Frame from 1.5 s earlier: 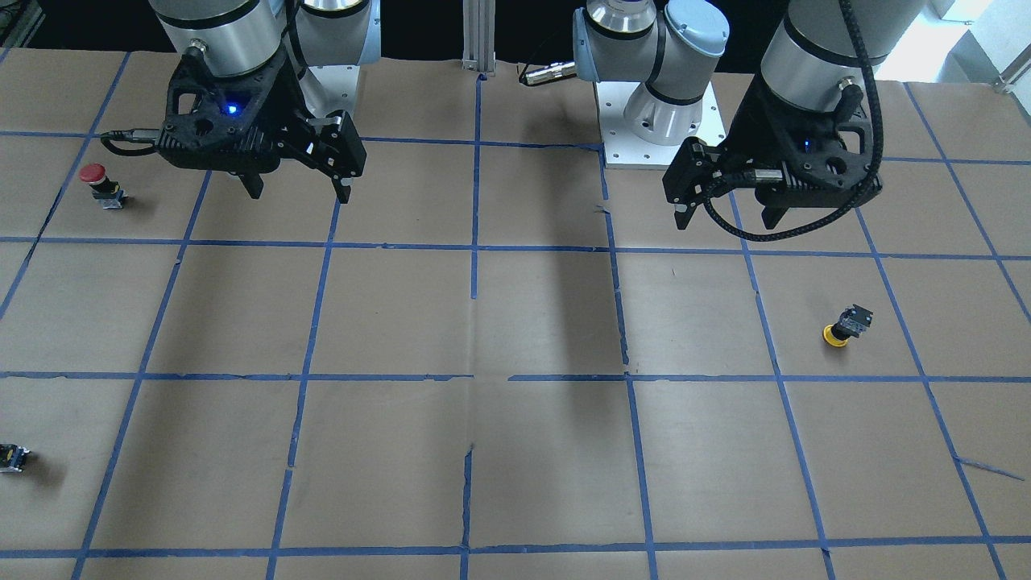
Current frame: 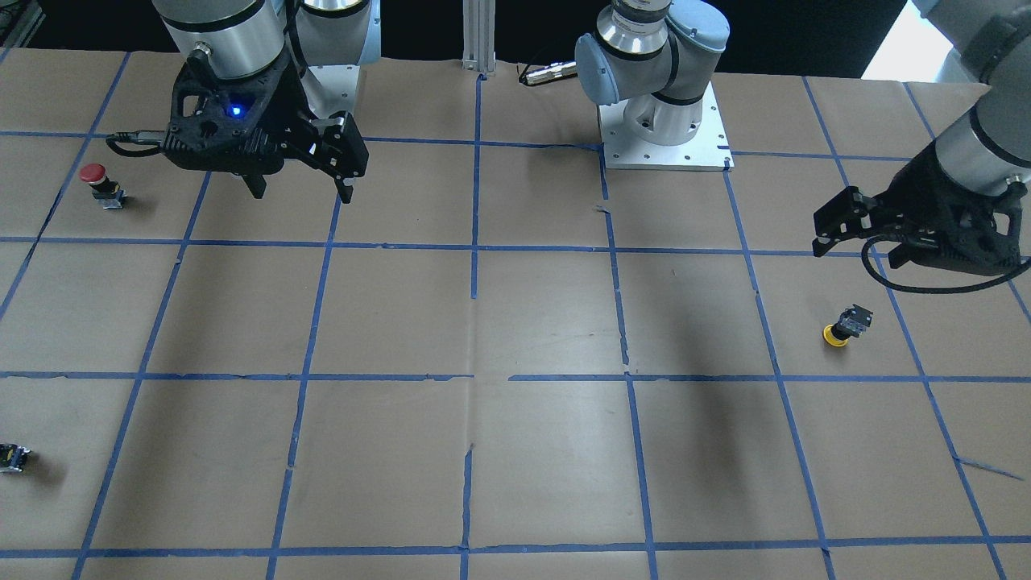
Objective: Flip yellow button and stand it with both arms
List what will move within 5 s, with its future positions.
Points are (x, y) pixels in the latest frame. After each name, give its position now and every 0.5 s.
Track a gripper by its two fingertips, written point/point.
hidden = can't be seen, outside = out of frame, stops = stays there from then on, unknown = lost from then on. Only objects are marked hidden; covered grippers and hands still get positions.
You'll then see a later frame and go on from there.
yellow push button: (847, 325) (847, 325) (847, 325) (847, 325) (847, 325) (845, 323) (839, 314) (809, 305) (714, 283) (588, 207) (509, 151)
robot's left gripper: (886, 262)/(816, 252) (928, 317)/(863, 300) (914, 334)/(856, 314) (883, 338)/(828, 315) (878, 341)/(827, 318) (869, 335)/(834, 320) (858, 322)/(834, 312) (828, 312)/(805, 300) (734, 293)/(716, 275) (608, 238)/(599, 211) (483, 130)/(484, 88)
robot's right gripper: (344, 197)/(265, 193) (345, 197)/(266, 193) (345, 197)/(266, 193) (345, 197)/(266, 193) (345, 197)/(266, 193) (344, 197)/(265, 193) (344, 197)/(265, 193) (344, 197)/(264, 193) (324, 200)/(244, 196) (245, 188)/(160, 195) (193, 178)/(130, 208)

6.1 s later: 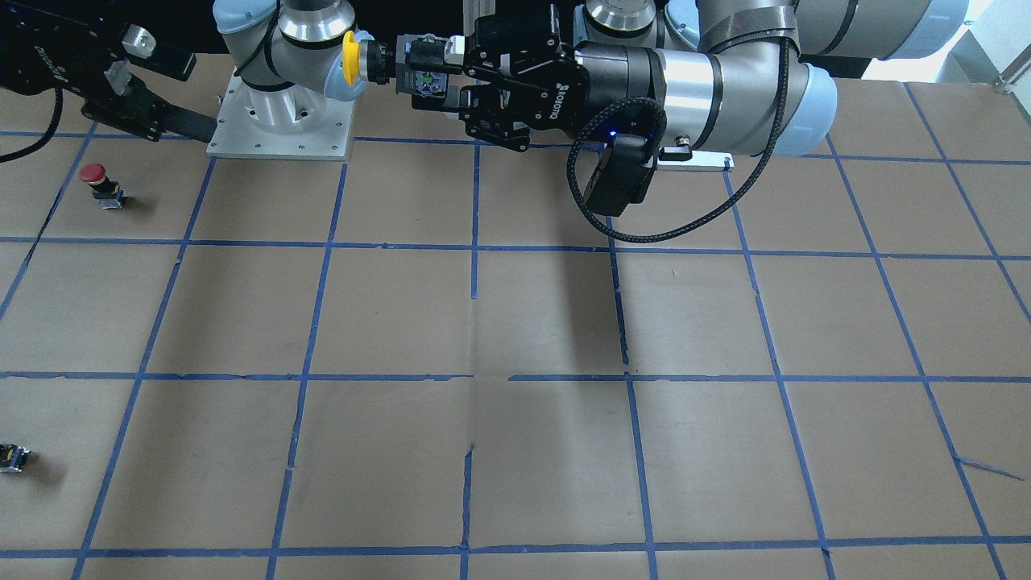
robot's left gripper: (408, 99)/(406, 65) (407, 102)/(402, 70) (405, 97)/(400, 63) (404, 92)/(400, 56) (404, 91)/(399, 55) (404, 92)/(399, 56) (404, 94)/(399, 58) (404, 93)/(399, 57) (404, 94)/(399, 58) (403, 93)/(399, 57) (413, 107)/(407, 41)
robot's right gripper: (194, 72)/(215, 130) (216, 61)/(242, 115) (269, 69)/(291, 124) (324, 62)/(341, 125) (339, 43)/(353, 109) (349, 24)/(361, 90) (358, 25)/(366, 84) (356, 38)/(365, 93) (365, 39)/(369, 85) (376, 50)/(377, 78) (374, 48)/(374, 75)

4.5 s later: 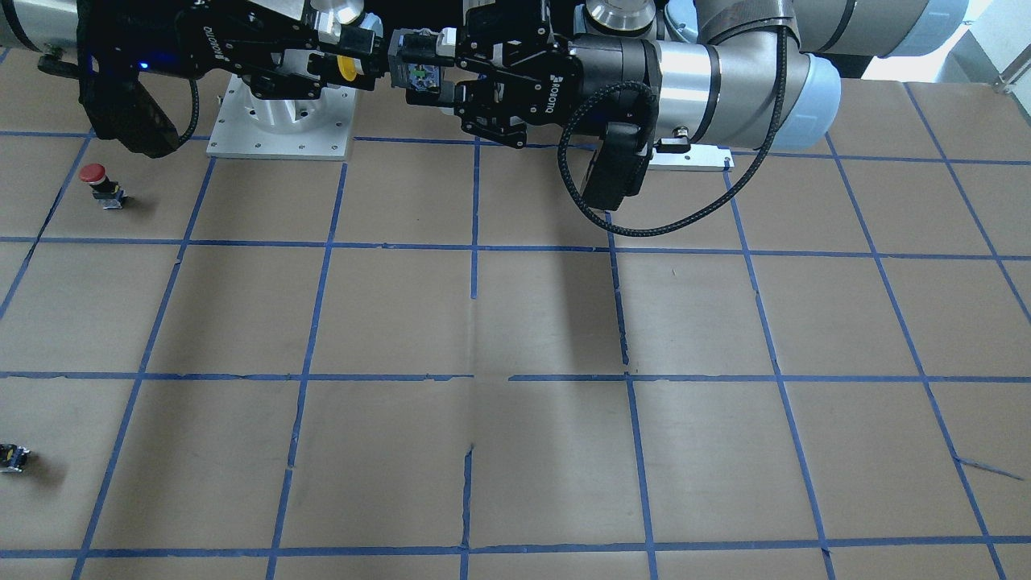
yellow push button: (390, 61) (388, 61) (374, 77) (323, 140) (271, 202) (217, 251) (156, 269) (95, 287) (58, 301) (58, 307) (58, 313)
robot's left gripper: (403, 93)/(399, 57) (414, 108)/(407, 40) (426, 116)/(419, 44) (483, 160)/(465, 100) (577, 239)/(528, 213) (711, 258)/(644, 256) (772, 241)/(697, 247) (771, 244)/(696, 249) (771, 242)/(695, 247) stops
robot's right gripper: (376, 50)/(376, 77) (373, 48)/(374, 75) (368, 50)/(367, 78) (349, 75)/(335, 96) (290, 171)/(267, 181) (210, 260)/(181, 258) (116, 289)/(86, 281) (78, 297)/(48, 287) (47, 303)/(19, 293) (51, 316)/(24, 307) (61, 316)/(29, 305)

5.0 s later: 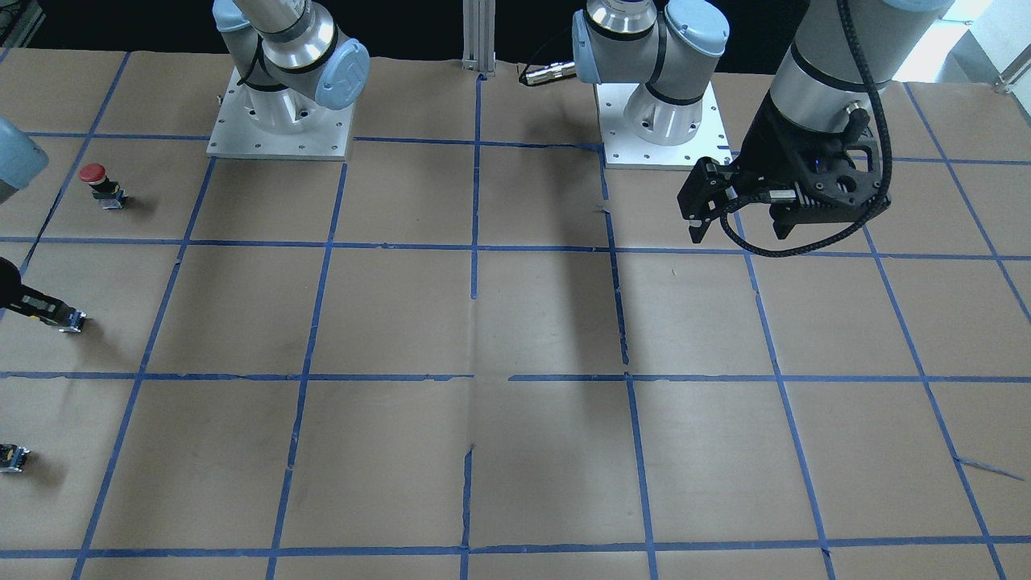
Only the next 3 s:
robot's right gripper: (60, 316)/(30, 306) (58, 321)/outside (20, 276)/outside (152, 245)/(69, 230) (290, 214)/(208, 196) (319, 204)/(237, 195) (318, 198)/(234, 197)

